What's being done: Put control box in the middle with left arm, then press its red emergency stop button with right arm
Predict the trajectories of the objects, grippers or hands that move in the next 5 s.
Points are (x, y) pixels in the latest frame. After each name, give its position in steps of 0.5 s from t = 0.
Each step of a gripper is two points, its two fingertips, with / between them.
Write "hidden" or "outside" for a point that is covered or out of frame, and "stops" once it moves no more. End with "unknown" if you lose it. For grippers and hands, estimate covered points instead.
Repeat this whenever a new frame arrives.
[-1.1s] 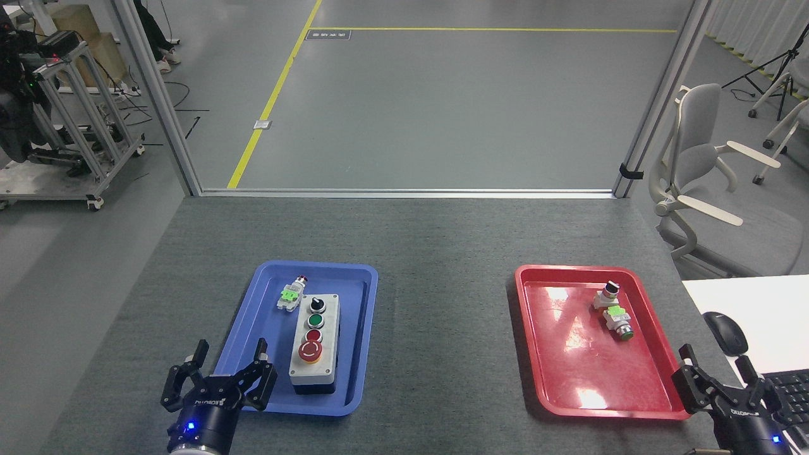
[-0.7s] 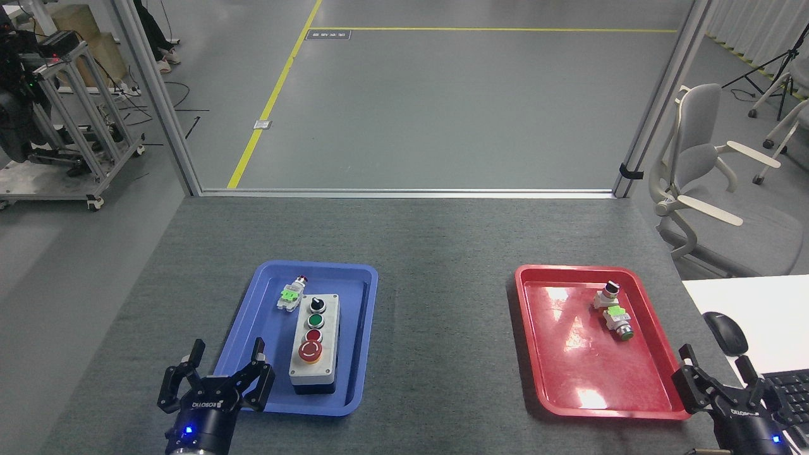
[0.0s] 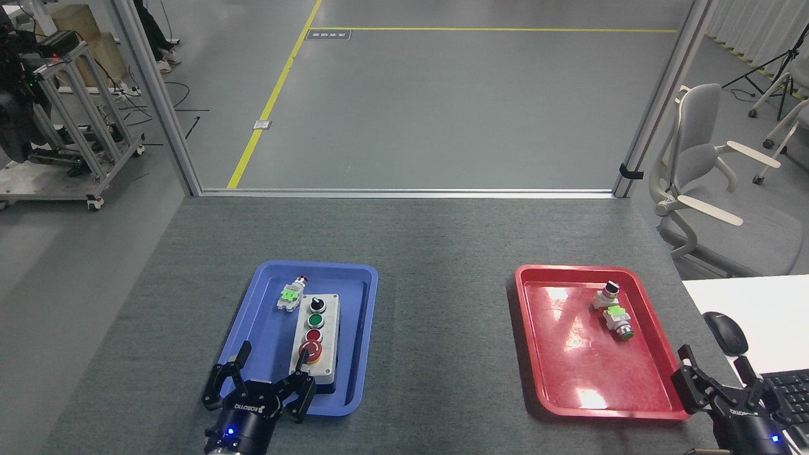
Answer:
grey control box with buttons: (315, 343) (315, 343) (315, 343) (315, 343) (315, 341) (321, 328) (379, 325) (434, 344) (407, 341) (397, 348) (399, 353)
robot's left gripper: (249, 342)/(302, 347) (278, 369)/(329, 368) (275, 366)/(325, 361) (281, 360)/(329, 356) (298, 346)/(317, 344) (313, 334)/(320, 334) (382, 307)/(382, 307) (430, 349)/(430, 349) (403, 348)/(403, 348) (374, 358)/(410, 357) (378, 368)/(428, 369)

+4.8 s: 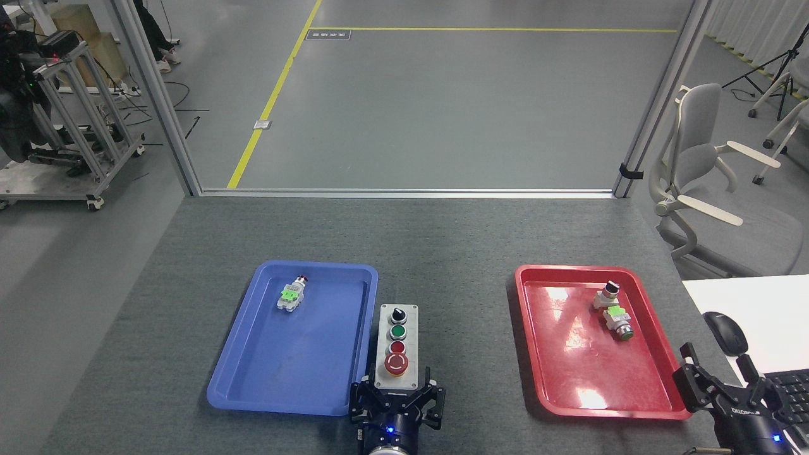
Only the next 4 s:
robot's left gripper: (373, 365)/(423, 366) (375, 370)/(430, 372) (196, 321)/(254, 314) (134, 312)/(186, 309) (115, 320)/(168, 319) (184, 353)/(233, 353) (200, 359)/(250, 359) (202, 361)/(252, 360) (195, 365)/(247, 362)
robot's right gripper: (739, 353)/(687, 344) (725, 331)/(720, 330) (570, 266)/(570, 266) (422, 316)/(422, 316) (390, 341)/(390, 341) (390, 358)/(390, 358) (449, 282)/(411, 301) (639, 302)/(596, 298) (658, 344)/(615, 340)

